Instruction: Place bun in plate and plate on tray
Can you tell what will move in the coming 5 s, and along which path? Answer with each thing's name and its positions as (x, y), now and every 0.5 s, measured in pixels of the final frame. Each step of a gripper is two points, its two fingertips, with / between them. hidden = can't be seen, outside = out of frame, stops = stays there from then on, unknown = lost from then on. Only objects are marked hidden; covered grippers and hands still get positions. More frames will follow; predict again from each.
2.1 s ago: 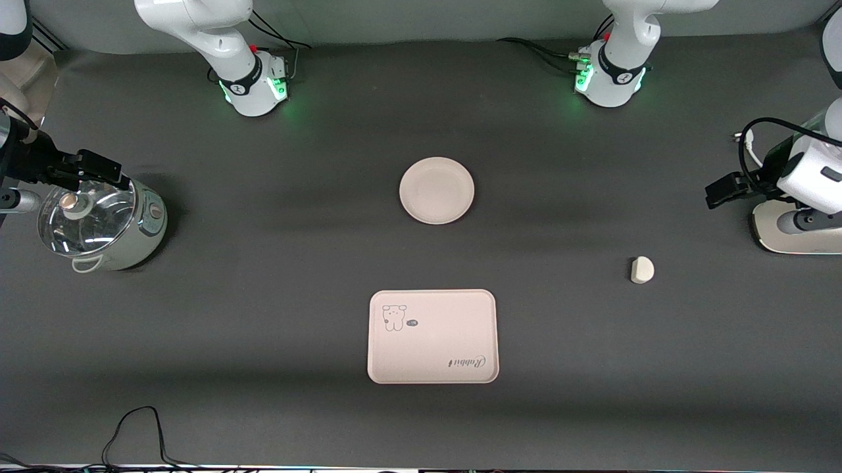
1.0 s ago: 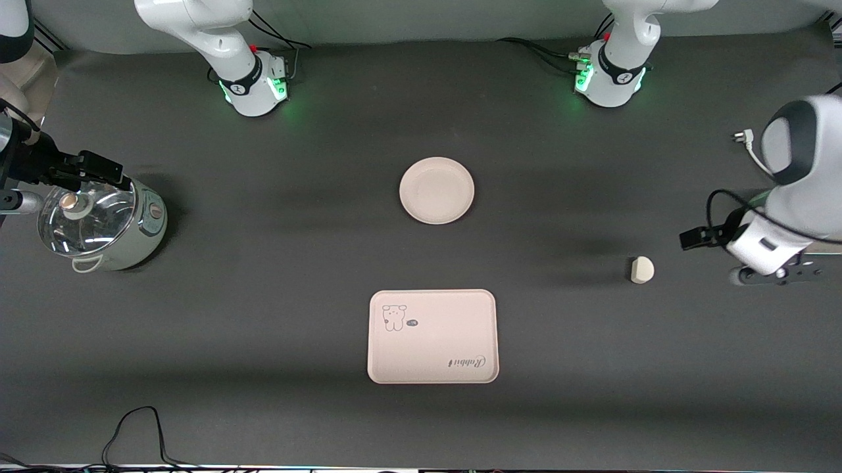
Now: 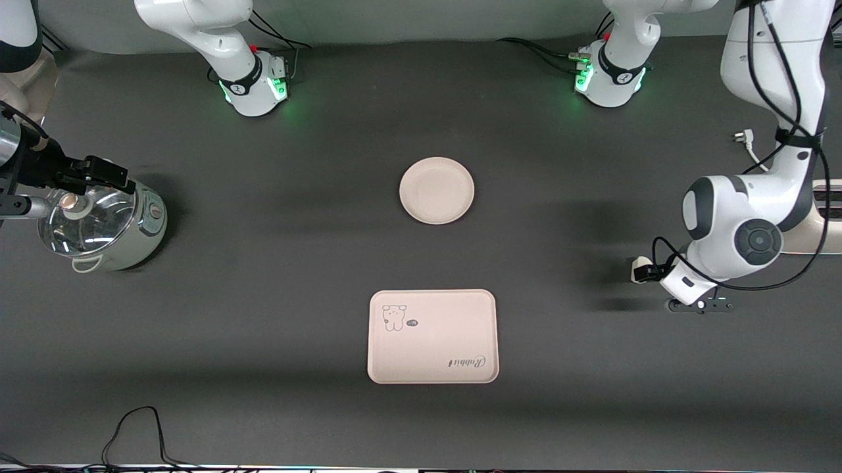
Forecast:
white bun: (642, 269) (642, 269) (646, 268) (671, 255) (697, 243) (748, 206) (650, 214) (512, 212) hidden hidden hidden
robot's left gripper: (641, 277)/(679, 276) (630, 278)/(665, 277) (628, 276)/(657, 276) (640, 278)/(646, 277) (680, 261)/(687, 261) (745, 215)/(754, 214) (663, 225)/(673, 223) (495, 207)/(503, 205) (446, 197)/(453, 195) (433, 190)/(440, 188) (425, 194)/(447, 185)
robot's right gripper: (87, 190)/(132, 189) (87, 190)/(132, 189) (87, 190)/(133, 189) (93, 190)/(138, 189) (94, 191)/(140, 189) (97, 191)/(143, 188) (98, 191)/(144, 189) (97, 193)/(143, 191) (98, 194)/(144, 191) (118, 197)/(164, 192) (147, 197)/(193, 193)

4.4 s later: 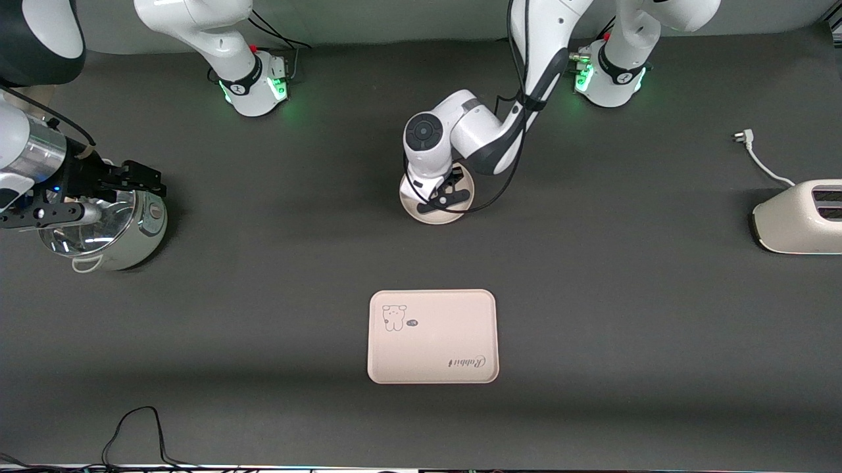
robot's left gripper: (435, 191)/(442, 189) (427, 193)/(445, 186) (427, 203)/(459, 190) (532, 243)/(570, 225) (670, 239)/(713, 222) (722, 225)/(771, 211) (720, 218)/(772, 206) (713, 210)/(764, 199) (711, 200)/(762, 189) stops
robot's right gripper: (117, 198)/(163, 192) (136, 197)/(182, 193) (192, 202)/(237, 200) (216, 201)/(260, 198) (298, 199)/(340, 197) (340, 200)/(377, 197) (366, 209)/(400, 206) (378, 206)/(411, 202) (381, 208)/(413, 204) (386, 211)/(414, 207) (403, 204)/(410, 204)

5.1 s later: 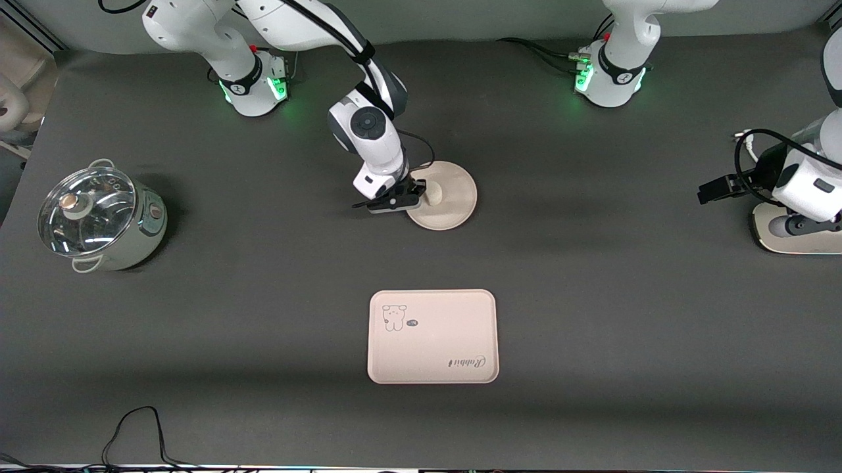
white bun: (433, 193) (439, 202) (445, 210) (450, 221) (431, 270) (429, 324) (428, 334) stops
round beige plate: (439, 196) (445, 205) (450, 215) (454, 226) (437, 275) (434, 330) (432, 341) stops
robot's left gripper: (703, 198)/(752, 188) (705, 188)/(754, 178) (719, 183)/(769, 173) (701, 212)/(750, 204) (703, 216)/(753, 208) (703, 217)/(753, 208) (703, 217)/(753, 209) stops
robot's right gripper: (404, 204)/(410, 203) (407, 208)/(409, 208) (407, 214)/(410, 214) (415, 224)/(418, 224) (393, 272)/(396, 272) (394, 324)/(396, 325) (392, 336)/(394, 336) (393, 333)/(395, 333) (384, 325)/(404, 326) (253, 294)/(295, 295) (103, 244)/(153, 244)

